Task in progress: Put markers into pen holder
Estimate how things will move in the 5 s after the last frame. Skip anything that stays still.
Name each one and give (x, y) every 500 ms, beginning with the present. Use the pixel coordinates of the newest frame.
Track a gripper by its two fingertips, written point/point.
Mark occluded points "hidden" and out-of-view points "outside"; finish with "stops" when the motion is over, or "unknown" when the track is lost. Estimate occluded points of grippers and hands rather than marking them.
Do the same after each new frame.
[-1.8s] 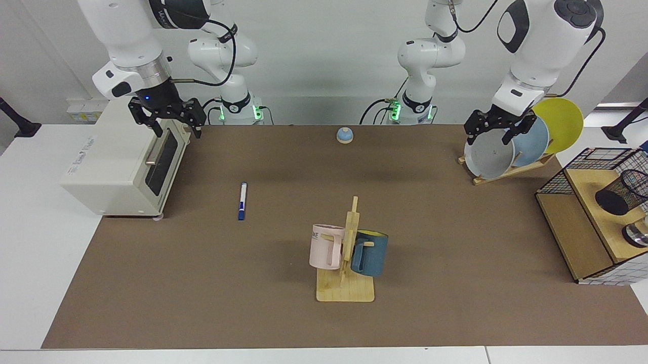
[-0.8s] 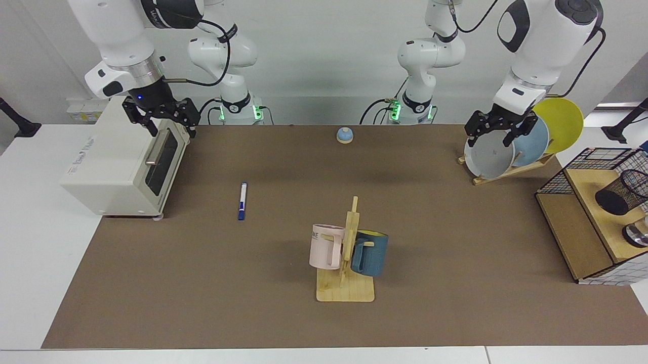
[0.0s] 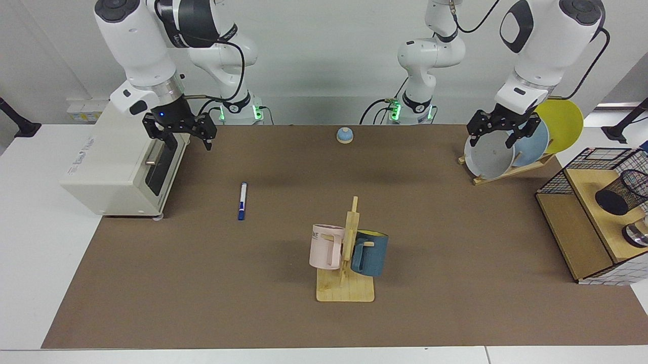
white marker with blue cap: (242, 201) (242, 201) (242, 201) (242, 201) (241, 201) (241, 201) (246, 196) (265, 179) (284, 162) (299, 149) (318, 141)
robot's left gripper: (472, 145)/(505, 147) (471, 146)/(504, 147) (471, 146)/(504, 147) (470, 146)/(503, 148) (469, 147)/(502, 148) (469, 147)/(502, 148) (471, 147)/(504, 149) (477, 147)/(509, 148) (475, 143)/(509, 146) (442, 137)/(475, 146) (425, 129)/(458, 142)
robot's right gripper: (193, 170)/(226, 169) (211, 195)/(242, 193) (219, 205)/(248, 203) (226, 213)/(253, 211) (234, 214)/(247, 214) (238, 214)/(243, 214) (237, 210)/(243, 210) (262, 189)/(268, 189) (278, 170)/(283, 171) (297, 155)/(302, 157) (307, 153)/(312, 154)

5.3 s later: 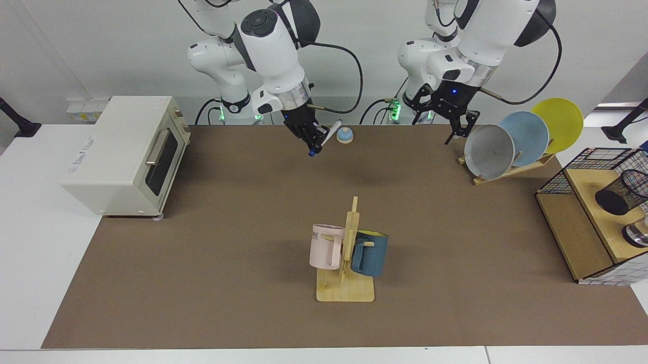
white marker with blue cap: (325, 139) (342, 136) (349, 140) (351, 139) (352, 139) (352, 139) (353, 139) (355, 141) (358, 142) (372, 146) (406, 153)
robot's left gripper: (415, 124)/(445, 143) (395, 117)/(418, 140) (368, 110)/(387, 133) (358, 121)/(372, 140) (358, 126)/(367, 139) (362, 132)/(365, 137) (362, 133)/(365, 137) (365, 134)/(368, 138) (369, 136)/(372, 140) (390, 141)/(393, 145) (455, 150)/(459, 154)
robot's right gripper: (315, 149)/(319, 151) (329, 145)/(333, 148) (336, 149)/(339, 152) (338, 147)/(341, 150) (338, 147)/(341, 150) (338, 147)/(341, 150) (335, 143)/(344, 153) (302, 135)/(322, 150) (240, 140)/(268, 146) (199, 147)/(232, 149) (186, 144)/(219, 146)

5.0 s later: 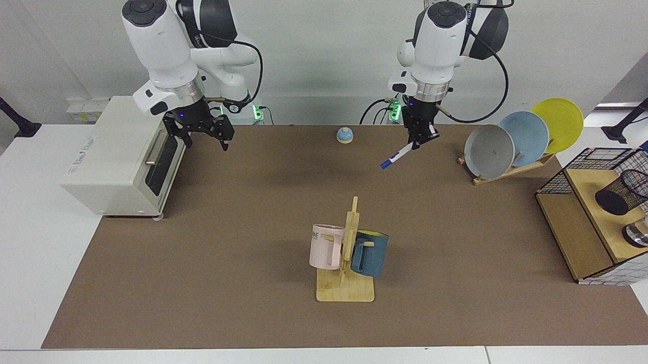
white marker with blue cap: (401, 153) (472, 159) (546, 156) (581, 159) (630, 164) (644, 166) (645, 173) (635, 188) (630, 193) stops
robot's left gripper: (449, 149)/(453, 153) (514, 146)/(517, 150) (579, 146)/(582, 151) (646, 151)/(647, 156) outside outside outside outside (646, 153)/outside (562, 159)/(598, 177) (500, 161)/(540, 170)
robot's right gripper: (187, 145)/(221, 147) (169, 134)/(204, 134) stops

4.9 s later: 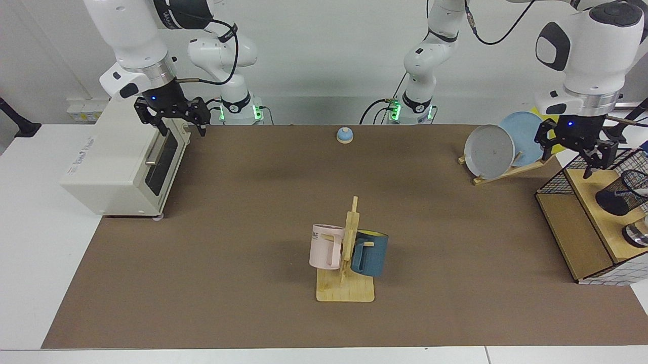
robot's left gripper: (512, 161)/(552, 172) (476, 161)/(513, 163) (470, 159)/(506, 160) (469, 158)/(504, 158) (469, 152)/(505, 152) (468, 143)/(504, 144) (471, 143)/(507, 143) (473, 143)/(508, 143) (466, 148)/(500, 149) stops

